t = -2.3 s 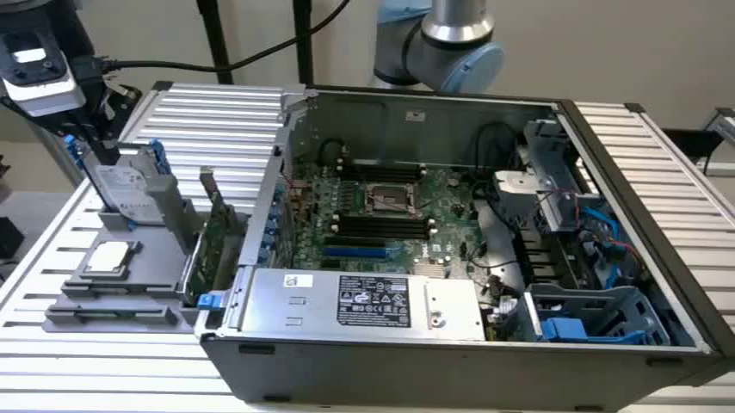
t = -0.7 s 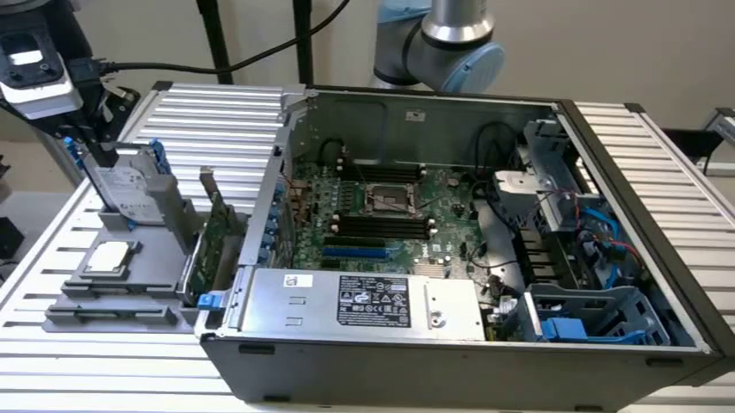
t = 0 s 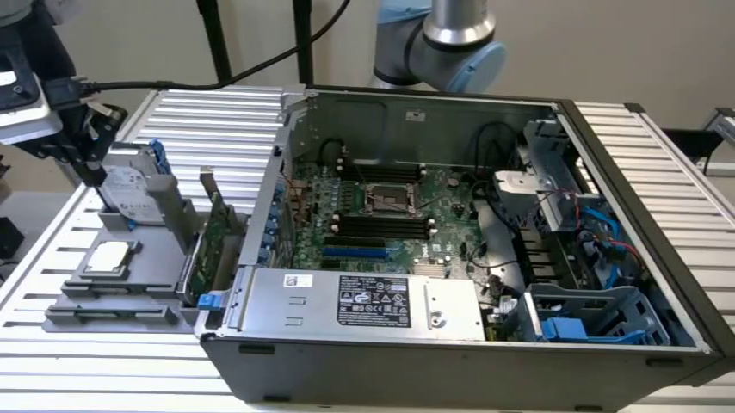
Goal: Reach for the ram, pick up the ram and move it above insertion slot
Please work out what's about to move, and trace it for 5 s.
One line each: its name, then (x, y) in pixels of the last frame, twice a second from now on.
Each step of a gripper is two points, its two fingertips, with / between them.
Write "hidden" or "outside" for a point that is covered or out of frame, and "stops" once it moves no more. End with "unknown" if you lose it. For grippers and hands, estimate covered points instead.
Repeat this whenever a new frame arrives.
gripper: (103, 182)/(103, 182) (94, 197)/(94, 197) (85, 214)/(85, 214) (76, 233)/(75, 233) (72, 242)/(72, 242) stops

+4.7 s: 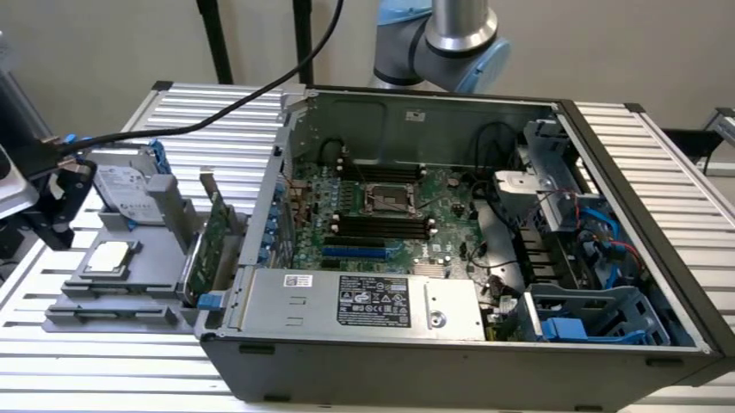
gripper: (73, 245)/(72, 245) (73, 246)/(73, 246) (73, 248)/(73, 248) (74, 249)/(73, 249) (74, 251)/(74, 251) (75, 253)/(74, 253) (75, 255)/(74, 255) (77, 257)/(76, 258) (79, 261)/(79, 261) (82, 265)/(81, 265) (84, 268)/(84, 269)

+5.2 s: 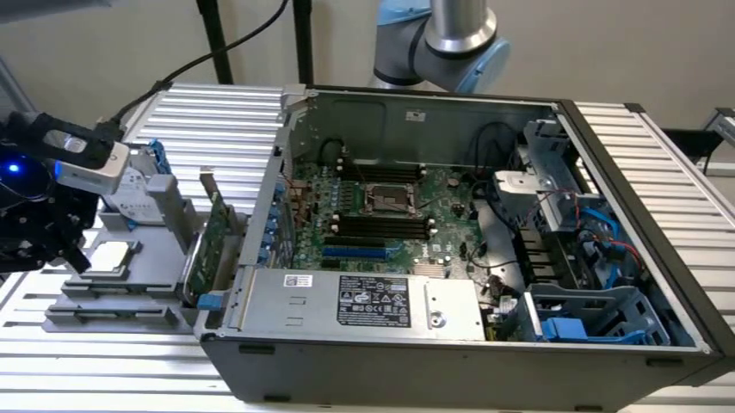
gripper: (85, 270)/(85, 270) (88, 273)/(87, 273) (89, 275)/(89, 276) (90, 276)/(89, 277) (90, 277)/(89, 277) (90, 275)/(88, 279) (94, 268)/(84, 287) (98, 271)/(86, 292) (99, 275)/(88, 297) (102, 281)/(91, 302) (103, 288)/(93, 310)

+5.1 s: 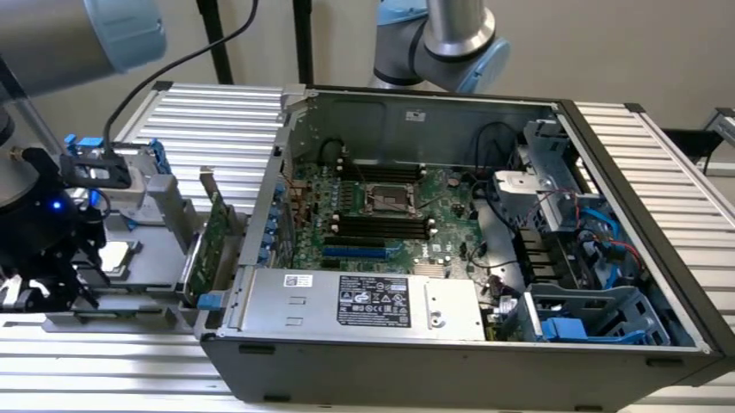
gripper: (104, 290)/(94, 312) (106, 297)/(96, 319) (108, 301)/(100, 322) (112, 303)/(104, 325) (115, 306)/(107, 327) (117, 307)/(110, 327) (120, 309)/(112, 330) (120, 310)/(112, 330) (121, 309)/(113, 330) (122, 311)/(115, 328) (120, 316)/(117, 323)

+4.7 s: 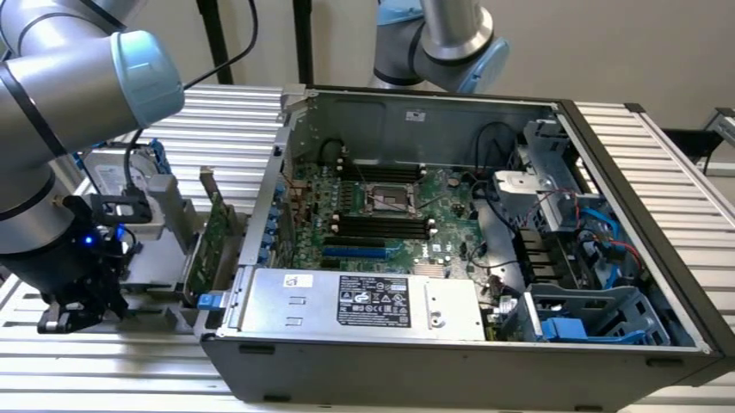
green RAM stick: (109, 314) (109, 314) (109, 314) (109, 314) (109, 314) (109, 314) (108, 313) (105, 310) (96, 303) (88, 295) (79, 286)
gripper: (121, 313)/(116, 325) (120, 317)/(118, 322) (119, 318)/(118, 321) (119, 319)/(118, 322) (118, 320)/(117, 323) (118, 320)/(117, 323) (118, 319)/(117, 322) (115, 316)/(114, 319) (109, 308)/(108, 311) (101, 297)/(100, 300) (95, 286)/(94, 289)

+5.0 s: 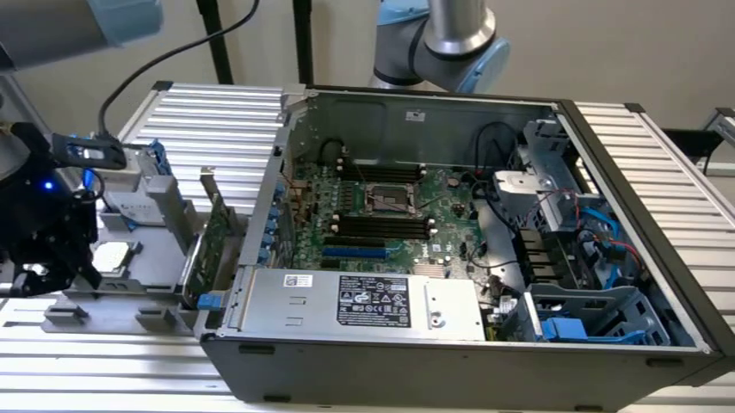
green RAM stick: (79, 286) (72, 274) (66, 261) (62, 247) (61, 233) (76, 220) (91, 208) (107, 199) (124, 191) (141, 184) (153, 180)
gripper: (95, 286)/(94, 289) (90, 274)/(89, 277) (86, 261)/(85, 264) (84, 247)/(83, 250) (88, 231)/(87, 234) (99, 215)/(97, 218) (117, 204)/(116, 207) (136, 193)/(135, 196) (156, 184)/(155, 187) (177, 178)/(176, 181) (196, 174)/(195, 177)

